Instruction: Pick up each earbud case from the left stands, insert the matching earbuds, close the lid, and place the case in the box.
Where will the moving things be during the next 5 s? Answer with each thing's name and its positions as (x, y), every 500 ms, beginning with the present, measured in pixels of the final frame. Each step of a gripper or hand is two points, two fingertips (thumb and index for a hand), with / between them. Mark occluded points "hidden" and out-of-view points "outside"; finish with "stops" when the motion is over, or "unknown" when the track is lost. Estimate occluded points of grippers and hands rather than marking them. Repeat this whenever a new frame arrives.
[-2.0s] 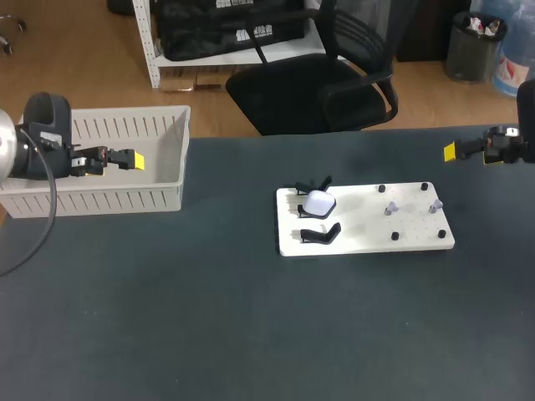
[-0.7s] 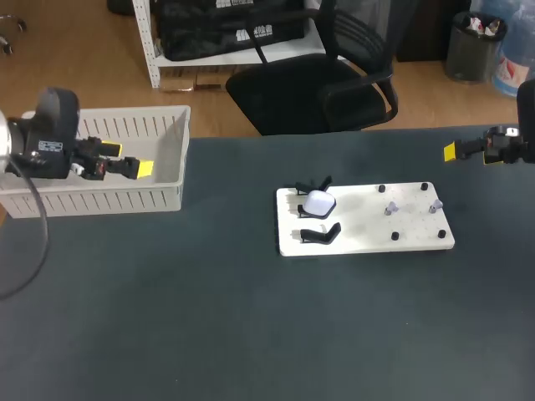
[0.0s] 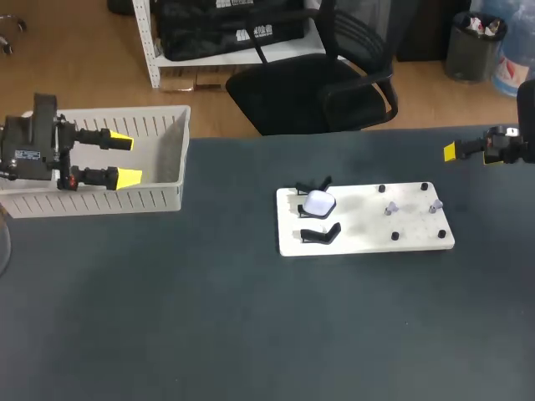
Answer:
robot's left gripper: (133, 145)/(140, 175) (191, 161)/(193, 196) (238, 164)/(239, 201) (260, 169)/(260, 205) (266, 172)/(267, 208) (287, 182)/(290, 216) (298, 182)/(304, 212) (304, 189)/(309, 219) (314, 193)/(318, 220) (318, 196)/(321, 217) (319, 198)/(322, 215)

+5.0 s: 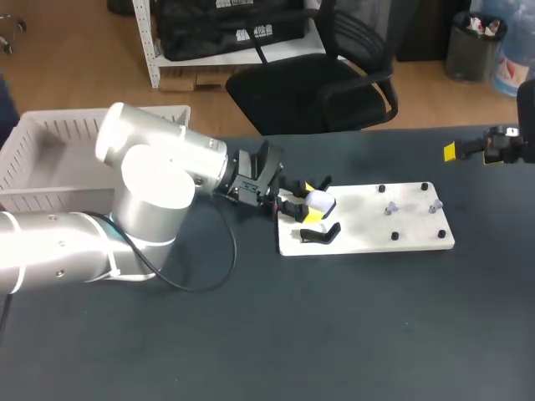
lavender earbud case: (318, 203) (318, 202) (317, 196) (315, 183) (323, 169) (345, 161) (357, 163) (359, 165) (354, 159) (344, 149) (340, 146)
human hand on the left: outside (132, 61)/(130, 75) (218, 80)/(219, 94) (374, 97)/(370, 109) (473, 113)/(465, 125) outside outside outside outside outside outside
human hand on the right: outside outside (267, 34)/(275, 38) (336, 57)/(344, 61) outside outside outside outside outside outside outside
robot's left gripper: (319, 198)/(322, 215) (321, 202)/(322, 212) (320, 201)/(321, 209) (319, 186)/(319, 195) (325, 170)/(325, 179) (350, 162)/(350, 172) (363, 166)/(363, 177) (365, 169)/(364, 180) (360, 162)/(360, 172) (350, 154)/(351, 163) (346, 151)/(347, 160)
robot's right gripper: (449, 156)/(485, 159) (449, 156)/(485, 159) (449, 156)/(485, 159) (441, 165)/(478, 166) (401, 174)/(436, 169) (374, 181)/(406, 175) (369, 179)/(400, 173) (372, 174)/(403, 168) (389, 164)/(421, 155) (427, 177)/(463, 162) (435, 186)/(475, 167)

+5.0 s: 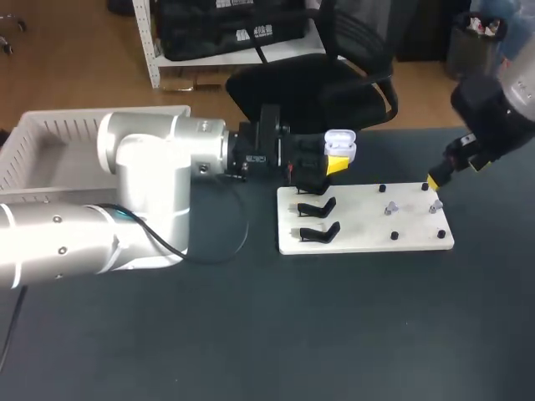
lavender earbud case: (340, 146) (349, 147) stops
robot's left gripper: (346, 151)/(347, 160) (356, 152)/(358, 161) stops
robot's right gripper: (435, 186)/(475, 168) (432, 187)/(473, 167) (435, 192)/(474, 168) (443, 194)/(481, 168) (431, 214)/(466, 190) (428, 219)/(461, 198) (434, 213)/(452, 202) (434, 213)/(450, 204) (434, 211)/(450, 204) (435, 211)/(446, 206) (437, 210)/(443, 207)

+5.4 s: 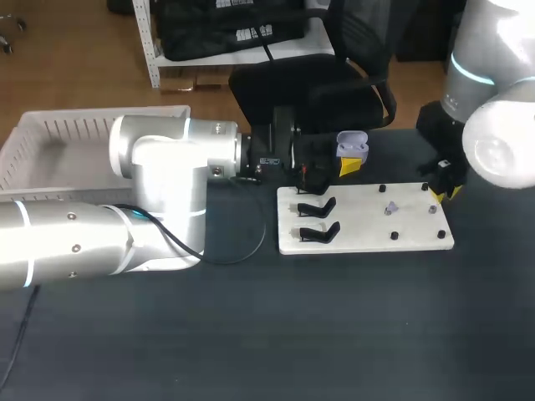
lavender earbud: hidden hidden (454, 160) (454, 160) (455, 161) (452, 160) (420, 150) (395, 147) (379, 142) (366, 139) (362, 140)
black office chair: (324, 72) (324, 72) (324, 72) (321, 72) (312, 71) (301, 71) (291, 71) (291, 70) (290, 70) stops
robot's right gripper: (441, 199)/(448, 196) (448, 178)/(456, 175) (447, 166)/(456, 162) (448, 166)/(458, 165) (453, 163)/(464, 165) (449, 162)/(460, 165) (415, 151)/(426, 154) (391, 150)/(402, 152) (376, 144)/(386, 145) (363, 141)/(373, 142) (359, 142)/(369, 143)

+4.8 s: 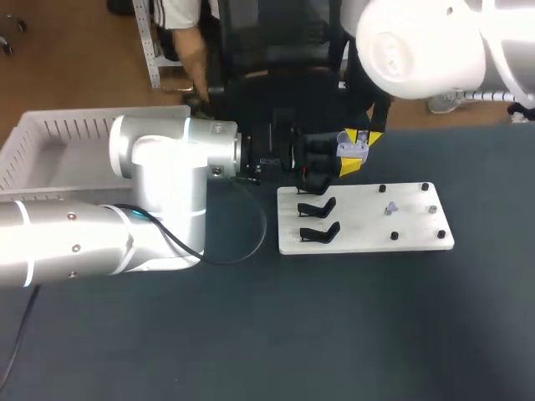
robot's right gripper: (360, 141)/(370, 143) (360, 142)/(370, 143) (359, 144)/(369, 145) (359, 147)/(369, 148) (359, 148)/(368, 150) (355, 148)/(371, 150) (355, 141)/(378, 143) (361, 151)/(418, 155) (368, 158)/(427, 162) (374, 159)/(431, 169) (395, 185)/(447, 200)

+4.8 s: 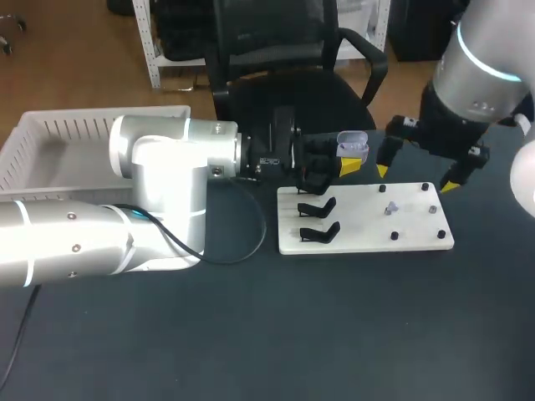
robot's right gripper: (387, 173)/(442, 187) (390, 193)/(440, 209) (390, 204)/(421, 214) (387, 207)/(411, 216) (385, 211)/(405, 218) (385, 212)/(403, 218) (385, 212)/(398, 217) (387, 212)/(395, 215) (391, 204)/(399, 207) (399, 209)/(407, 209) (373, 183)/(380, 180)

